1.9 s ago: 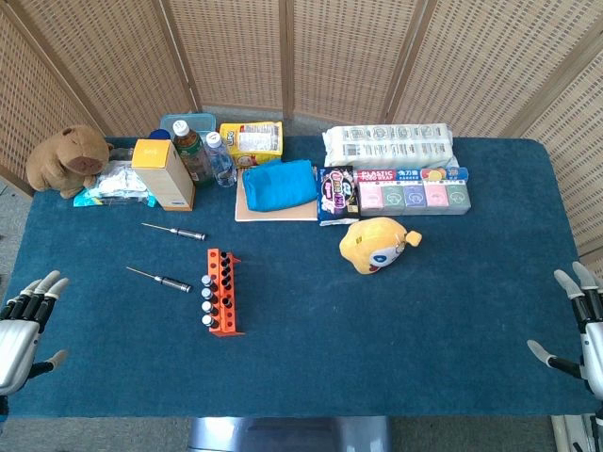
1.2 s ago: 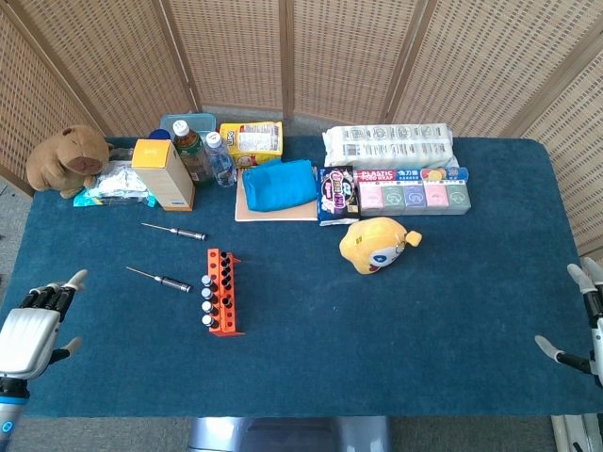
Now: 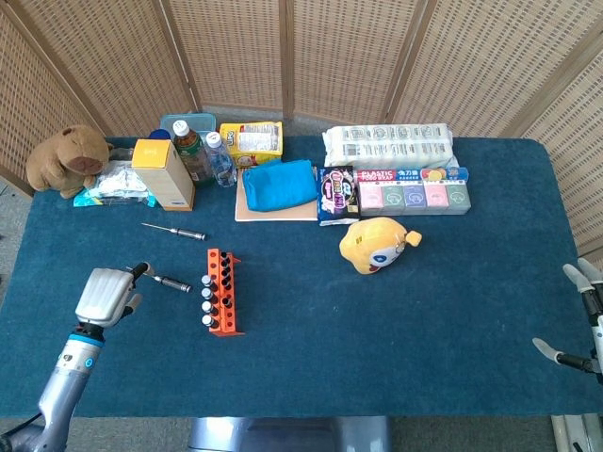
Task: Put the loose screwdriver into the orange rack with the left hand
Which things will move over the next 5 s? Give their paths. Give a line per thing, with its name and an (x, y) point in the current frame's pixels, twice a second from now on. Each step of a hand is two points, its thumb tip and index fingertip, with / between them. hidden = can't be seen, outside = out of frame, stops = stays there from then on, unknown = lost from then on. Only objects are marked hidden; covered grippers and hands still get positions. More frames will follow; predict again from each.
black-handled screwdriver: (165, 281) (165, 281) (165, 281) (165, 281) (165, 281) (165, 281) (167, 278) (163, 273) (151, 272) (147, 274) (140, 265)
left robot hand: (140, 296)/(154, 274) (160, 296)/(171, 276) (171, 295)/(181, 280) (174, 294)/(184, 279) (177, 293)/(188, 279) (180, 292)/(190, 280) (182, 291)/(189, 283) (173, 289)/(179, 283) (149, 286)/(157, 276) (139, 286)/(148, 275) (127, 280)/(137, 267)
right robot hand: (533, 339)/(564, 266) (529, 341)/(559, 267) (531, 341)/(560, 267) (531, 342)/(560, 267) (532, 342)/(562, 267) (532, 342)/(562, 267) (532, 342)/(562, 267) (531, 343)/(560, 268) (527, 344)/(554, 270) (525, 345)/(551, 270) (536, 331)/(567, 260)

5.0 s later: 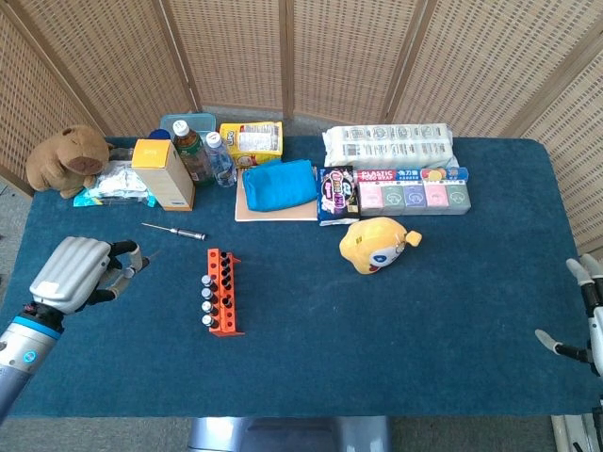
black-handled screwdriver: (140, 265) (171, 269) (179, 256) (185, 262) (187, 264) (190, 264) (193, 265) stops
left robot hand: (127, 280)/(137, 267) (154, 275)/(162, 264) (163, 260)/(172, 250) (169, 264)/(178, 254) (171, 265)/(180, 254) (176, 265)/(184, 255) (180, 265)/(187, 254) stops
right robot hand: (536, 331)/(567, 260) (544, 322)/(580, 253) (545, 320)/(584, 251) (547, 319)/(588, 251) stops

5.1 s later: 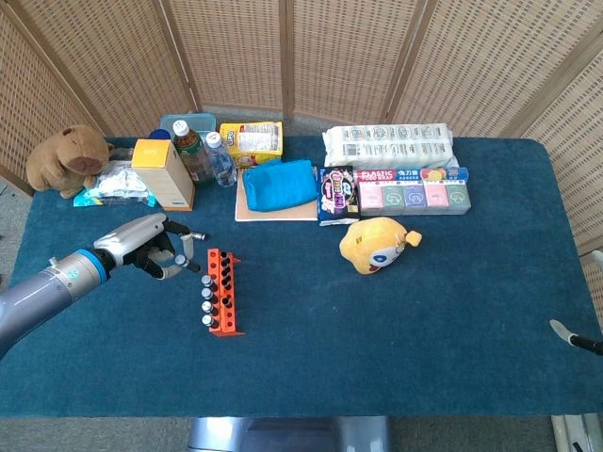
black-handled screwdriver: (194, 267) (196, 267) (198, 268) (202, 270) (204, 271) stops
left robot hand: (181, 267)/(189, 258) (184, 266)/(191, 257) (187, 267)/(194, 258) (191, 269)/(198, 260) (194, 270)/(202, 261) (197, 270)/(204, 261) stops

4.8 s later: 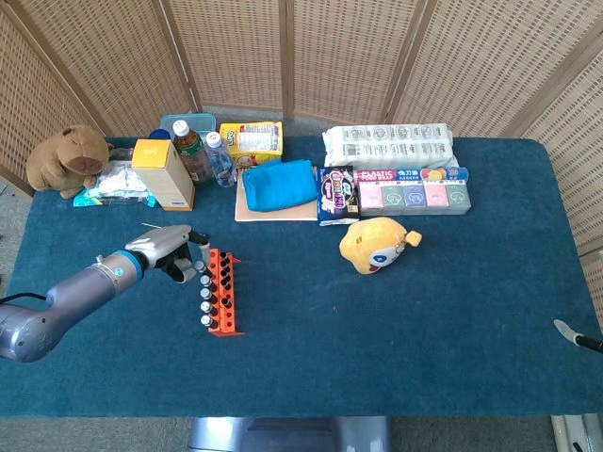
left robot hand: (196, 272)/(207, 263) (195, 274)/(211, 251) (202, 263)/(220, 236) (200, 265)/(219, 232) (203, 264)/(214, 229) (211, 254)/(201, 234) (219, 251)/(200, 241) (226, 251)/(206, 243) (232, 257)/(212, 247) (234, 264)/(215, 252) (233, 267)/(215, 254)

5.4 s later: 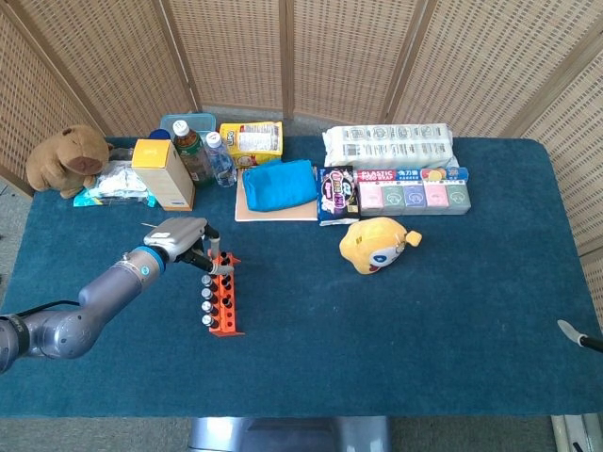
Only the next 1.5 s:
left robot hand: (233, 269)/(216, 256) (235, 274)/(217, 261) (230, 265)/(215, 246) (170, 256)/(171, 199)

